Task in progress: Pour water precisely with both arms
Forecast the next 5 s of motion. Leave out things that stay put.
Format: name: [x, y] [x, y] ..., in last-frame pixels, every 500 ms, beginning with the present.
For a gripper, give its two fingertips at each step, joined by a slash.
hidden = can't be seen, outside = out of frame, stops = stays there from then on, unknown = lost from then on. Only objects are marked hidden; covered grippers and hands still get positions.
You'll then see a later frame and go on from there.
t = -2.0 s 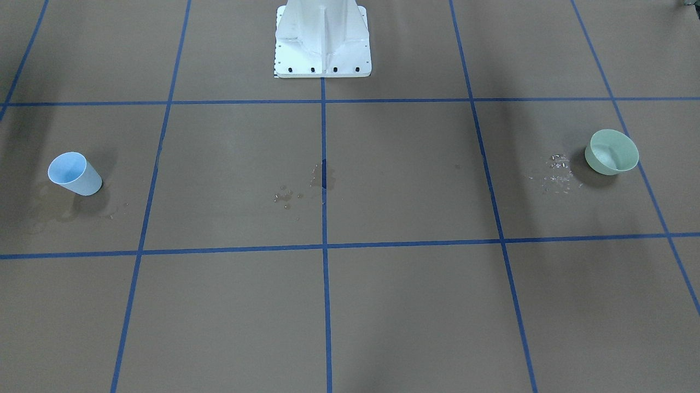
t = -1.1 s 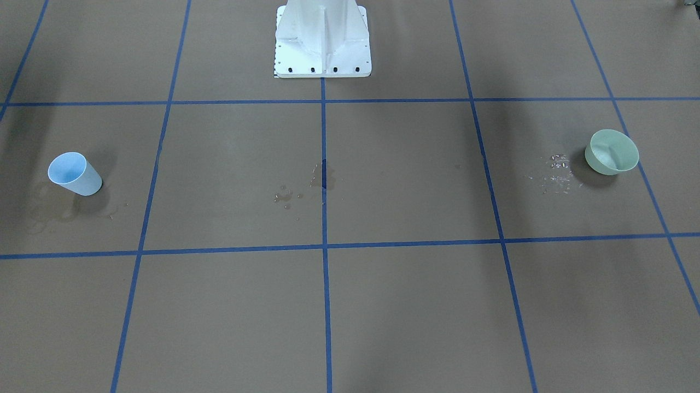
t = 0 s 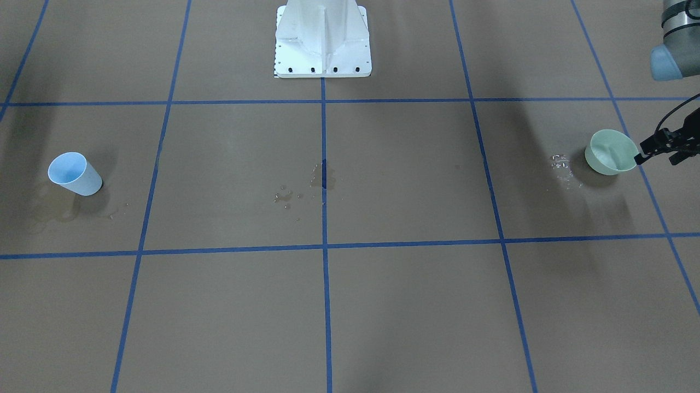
pale green bowl: [611, 153] [611, 153] [611, 153] [611, 153] [612, 145] [613, 134] [548, 154] [466, 182] [389, 208] [363, 212] [336, 217]
robot's left gripper: [670, 163]/[637, 162] [656, 155]/[626, 154] [651, 150]/[621, 149] [642, 151]/[615, 150] [625, 151]/[619, 150] [623, 136]/[622, 136] [622, 158]/[622, 159] [533, 188]/[532, 188] [409, 199]/[408, 200] [358, 216]/[357, 216] [349, 218]/[348, 218]

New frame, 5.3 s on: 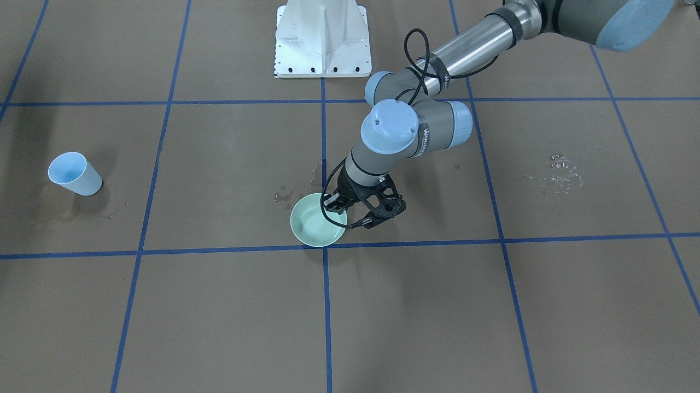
robot's left gripper: [341, 211]/[340, 211] [356, 208]/[331, 220] [433, 218]/[398, 237] [494, 202]/[460, 218] [499, 202]/[465, 217] stops
robot's right gripper: outside outside outside outside [9, 111]/outside [14, 105]/outside [44, 113]/[3, 104] [87, 115]/[48, 105] [82, 130]/[41, 120] [91, 141]/[50, 132] [96, 146]/[56, 137]

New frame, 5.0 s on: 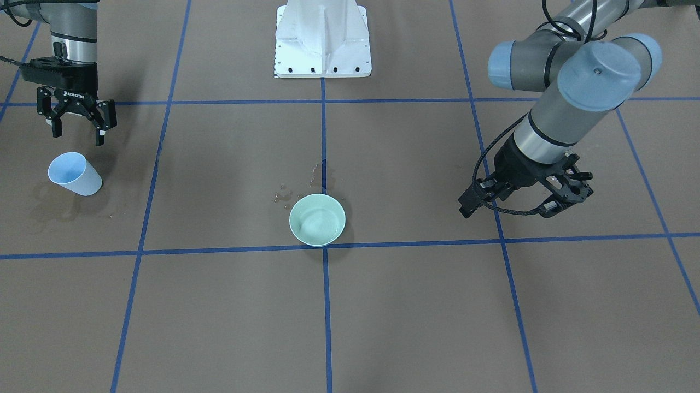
robot's right gripper: [96, 146]/[56, 137] [102, 145]/[62, 137] [102, 154]/[62, 145] [103, 159]/[62, 151] [102, 163]/[62, 154] [104, 166]/[64, 157] [99, 169]/[58, 160] [97, 172]/[55, 163] [100, 176]/[59, 166] stops

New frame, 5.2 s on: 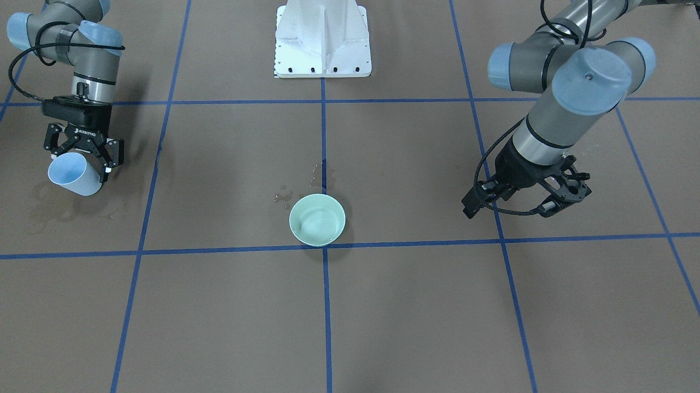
light blue cup: [74, 174] [76, 177] [73, 178] [70, 179] [78, 178] [143, 167] [207, 156] [264, 149] [282, 157] [284, 170] [291, 179]
robot's left gripper: [501, 198]/[468, 214] [501, 199]/[468, 214] [500, 198]/[467, 213] [500, 197]/[467, 213] [499, 197]/[465, 212] [498, 194]/[464, 208] [508, 185]/[471, 194] [544, 174]/[505, 176] [548, 174]/[508, 175] stops
robot's right gripper: [99, 182]/[58, 173] [103, 190]/[62, 180] [99, 191]/[60, 182] [90, 195]/[59, 187] [88, 195]/[56, 188] [138, 178]/[105, 182] [223, 162]/[191, 175] [281, 154]/[253, 168] [293, 161]/[267, 176] [300, 173]/[275, 189] [299, 172]/[274, 188]

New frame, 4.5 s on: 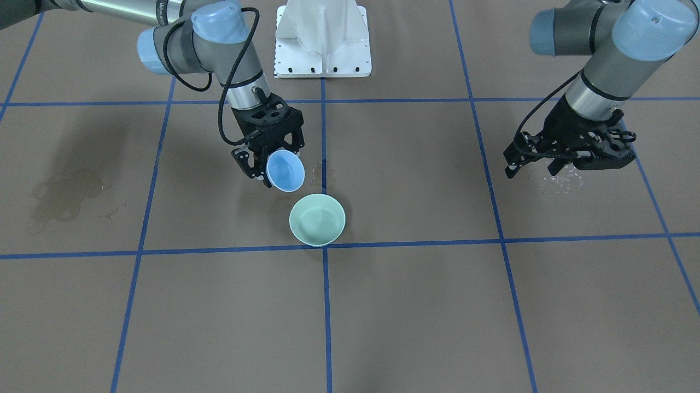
light blue cup: [284, 170] [291, 179] [294, 183] [295, 185] [296, 186] [294, 185] [292, 185] [293, 185] [297, 183] [301, 182] [273, 180]

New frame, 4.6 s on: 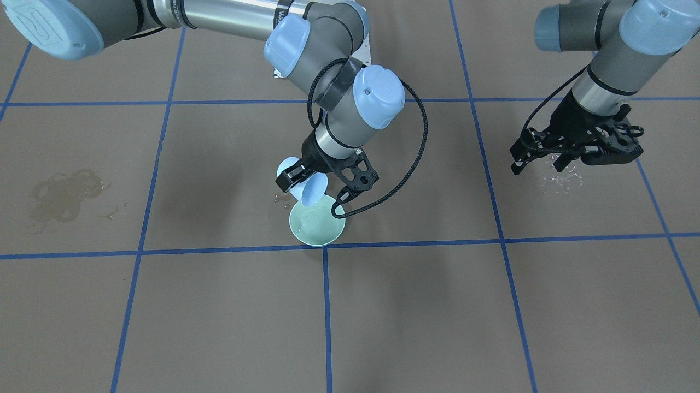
light blue cup: [302, 181] [262, 180] [222, 178] [183, 177] [97, 180] [18, 183] [13, 184] [9, 185] [7, 186] [10, 187] [12, 188]
robot's right gripper: [304, 174]/[282, 189] [305, 169]/[280, 186] [272, 172]/[241, 191] [204, 181]/[167, 193] [90, 205]/[50, 202] outside [1, 195]/outside [12, 198]/outside [22, 202]/outside stops

